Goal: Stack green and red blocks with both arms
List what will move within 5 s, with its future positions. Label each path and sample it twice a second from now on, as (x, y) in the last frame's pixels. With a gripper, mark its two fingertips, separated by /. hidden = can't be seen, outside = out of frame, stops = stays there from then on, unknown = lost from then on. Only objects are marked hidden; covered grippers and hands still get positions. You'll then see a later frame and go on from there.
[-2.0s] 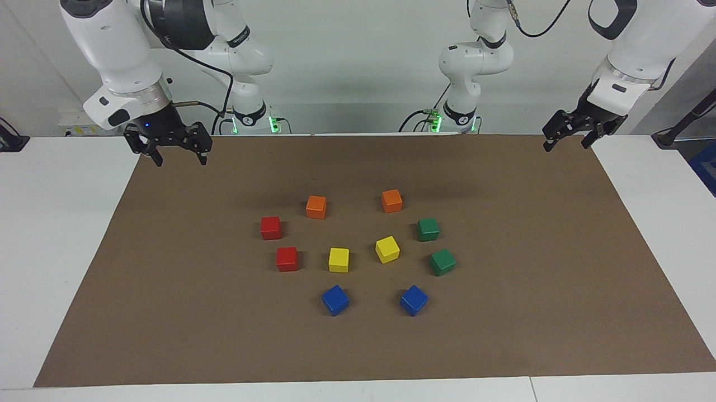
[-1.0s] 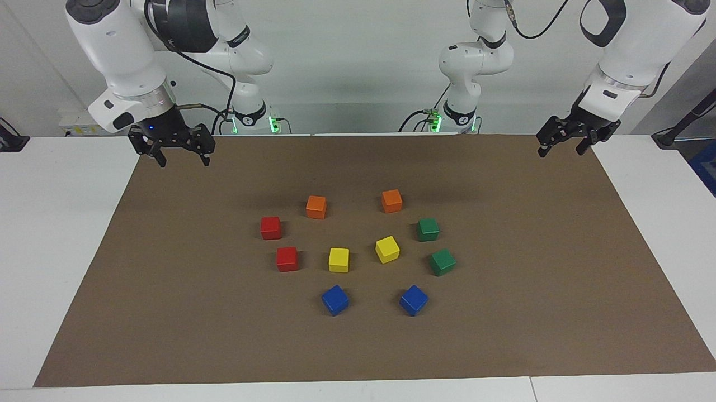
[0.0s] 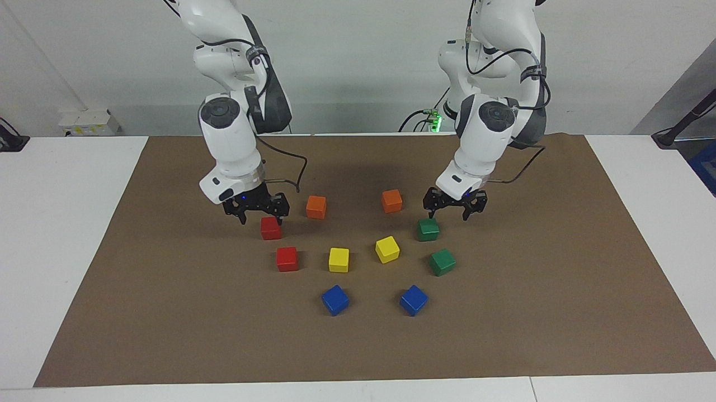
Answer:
red block: (271, 228) (271, 228) (271, 228) (271, 228) (271, 228) (260, 231) (205, 239) (192, 249) stops
green block: (427, 229) (427, 229) (427, 229) (427, 229) (441, 228) (500, 219) (548, 214) (555, 210) (549, 212) stops
robot's left gripper: (433, 216)/(464, 218) (418, 223)/(448, 226) (415, 228)/(444, 230) (416, 232)/(439, 233) (423, 234)/(440, 235) (487, 223)/(505, 222) (544, 215)/(560, 214) (546, 214)/(561, 213) (542, 215)/(557, 214) (541, 216)/(556, 214) (542, 216)/(568, 213)
robot's right gripper: (246, 222)/(279, 223) (260, 232)/(291, 233) (258, 231)/(289, 231) (255, 230)/(285, 229) (255, 224)/(284, 223) (255, 228)/(272, 226) (192, 235)/(212, 233) (183, 246)/(201, 244) (185, 249)/(204, 247) (182, 251)/(206, 248) (176, 245)/(209, 241)

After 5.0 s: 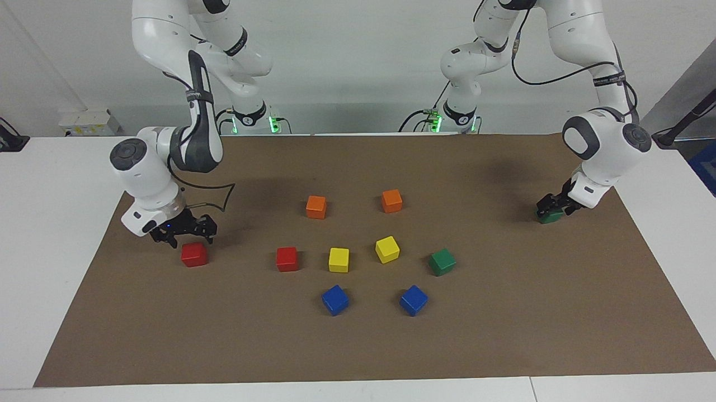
red block: (288, 259) (288, 259) (288, 259) (288, 259) (288, 259) (288, 259) (272, 257) (179, 226) (163, 234) (178, 241) (185, 245)
green block: (442, 262) (442, 262) (442, 262) (442, 262) (442, 262) (442, 262) (444, 262) (479, 249) (556, 206) (570, 199) (566, 201)
robot's left gripper: (542, 216)/(567, 213) (549, 213)/(578, 210) (477, 237)/(504, 226) (452, 270)/(477, 255) (439, 272)/(464, 258) (432, 273)/(456, 259) (438, 270)/(452, 262) (472, 256)/(487, 248) (557, 207)/(574, 204) stops
robot's right gripper: (176, 245)/(209, 241) (201, 228)/(239, 226) (242, 252)/(276, 249) (261, 263)/(294, 261) (268, 265)/(301, 263) (273, 265)/(304, 263) (265, 259)/(284, 258) (171, 228)/(193, 226) (148, 237)/(170, 235) (173, 244)/(193, 243) (178, 248)/(198, 246)

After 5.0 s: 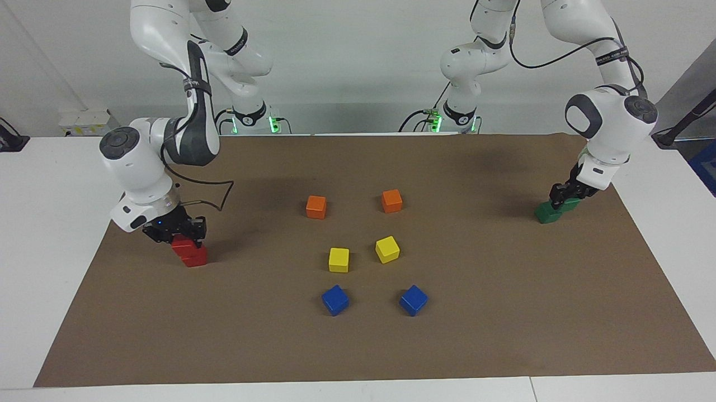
robot's left gripper: (557, 207)/(572, 204) (555, 210)/(570, 207) (553, 211)/(569, 208) (551, 211)/(567, 208) (548, 209)/(575, 204) (582, 186)/(613, 182) (574, 164)/(610, 161) (569, 148)/(605, 147) (549, 147)/(587, 147) stops
robot's right gripper: (178, 248)/(198, 246) (179, 251)/(198, 250) (180, 251)/(200, 250) (179, 251)/(198, 249) (179, 251)/(198, 249) (179, 251)/(199, 249) (178, 250)/(199, 248) (171, 249)/(205, 245) (155, 220)/(193, 216) (181, 154)/(221, 151) (183, 156)/(221, 153)

